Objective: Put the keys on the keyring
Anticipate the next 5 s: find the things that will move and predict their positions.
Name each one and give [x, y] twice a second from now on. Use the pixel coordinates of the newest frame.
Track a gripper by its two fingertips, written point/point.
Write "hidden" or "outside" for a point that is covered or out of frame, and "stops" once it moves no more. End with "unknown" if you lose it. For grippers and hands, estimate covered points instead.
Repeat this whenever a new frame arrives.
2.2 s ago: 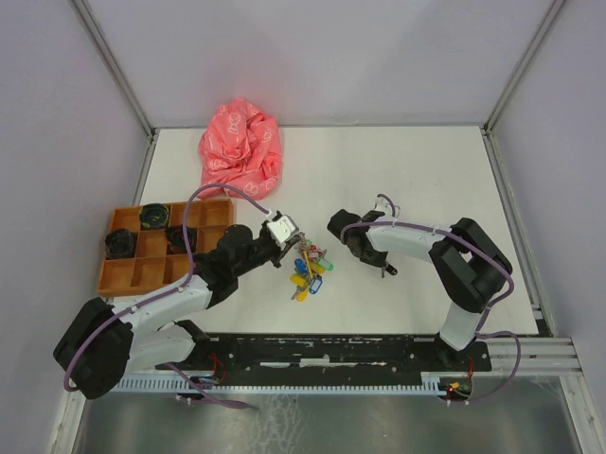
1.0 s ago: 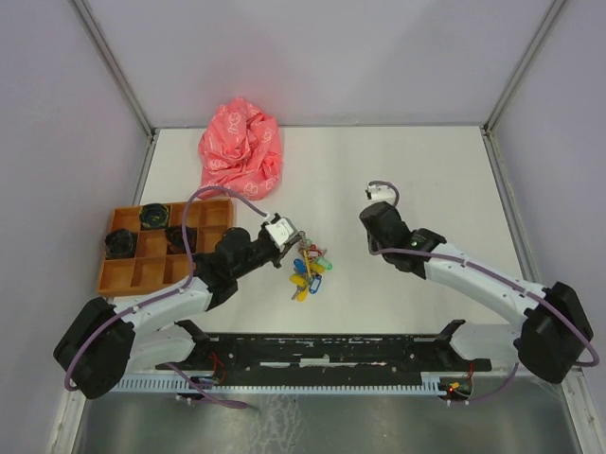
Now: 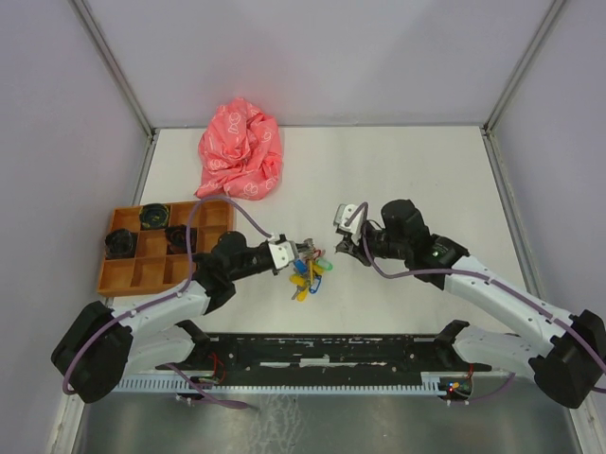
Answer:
key with black tag: [342, 248] [337, 260] [330, 258] [328, 258] [328, 257] [327, 257] [325, 258] [332, 265] [355, 278] [360, 278] [360, 275]
robot's left gripper: [308, 246]/[308, 246] [312, 254]/[312, 254] [313, 257]/[313, 257] [313, 259]/[313, 259] [314, 259]/[314, 259] [313, 259]/[313, 259] [314, 259]/[314, 259] [313, 260]/[313, 260] [310, 256]/[310, 256] stops
robot's right gripper: [336, 247]/[336, 247] [333, 258]/[333, 258] [326, 254]/[326, 254] [324, 257]/[324, 257] [323, 259]/[323, 259] [323, 259]/[323, 259] [318, 258]/[318, 258] [321, 258]/[321, 258] [354, 272]/[354, 272] [359, 272]/[359, 272] [356, 262]/[356, 262]

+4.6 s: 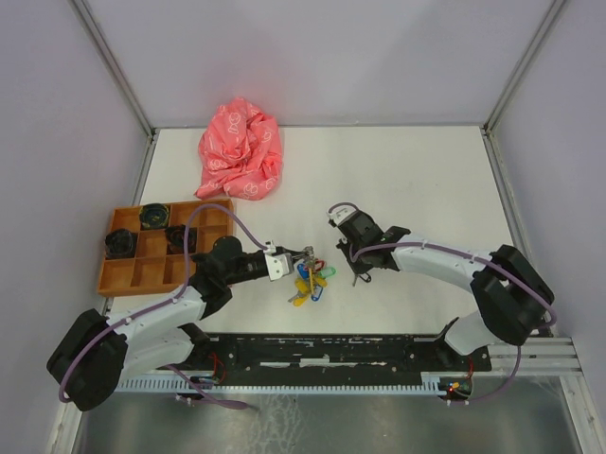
key with black tag: [361, 277] [360, 274] [360, 274] [359, 274] [353, 266] [338, 258] [323, 260] hidden hidden hidden hidden
robot's right gripper: [356, 266]/[356, 266] [356, 262]/[356, 262] [357, 262]/[358, 261] [358, 264]/[358, 264] [349, 254]/[349, 254] [342, 259]/[342, 259] [329, 257]/[329, 257] [323, 260]/[323, 260] stops

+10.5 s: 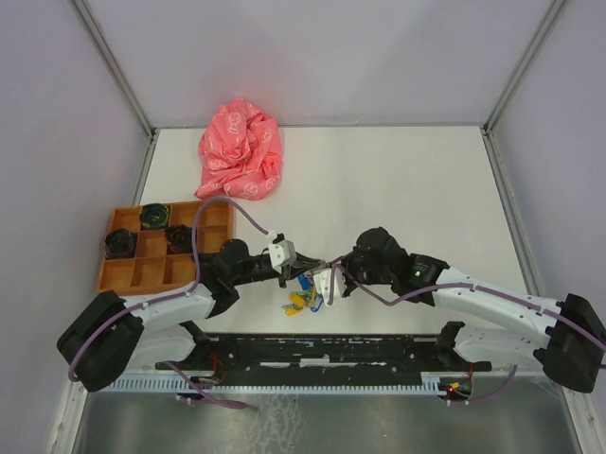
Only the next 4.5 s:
large keyring with colored tagged keys: [309, 287] [309, 286] [308, 287] [308, 287] [308, 286] [309, 285] [310, 281] [313, 266] [318, 261] [321, 258]
robot's left gripper: [319, 262]/[319, 262] [318, 258]/[318, 260] [316, 261]/[318, 269] [319, 261]/[320, 266] [320, 260]/[320, 260] [320, 260]/[320, 260] [315, 249]/[315, 249] [315, 218]/[315, 218] [294, 204]/[307, 207] [241, 201]/[271, 203]
robot's right gripper: [326, 265]/[326, 265] [325, 264]/[325, 264] [326, 261]/[326, 261] [326, 263]/[326, 263] [329, 261]/[329, 261] [326, 264]/[326, 264] [331, 266]/[332, 257] [340, 262]/[364, 238] [357, 244]/[389, 230] [386, 238]/[421, 228]

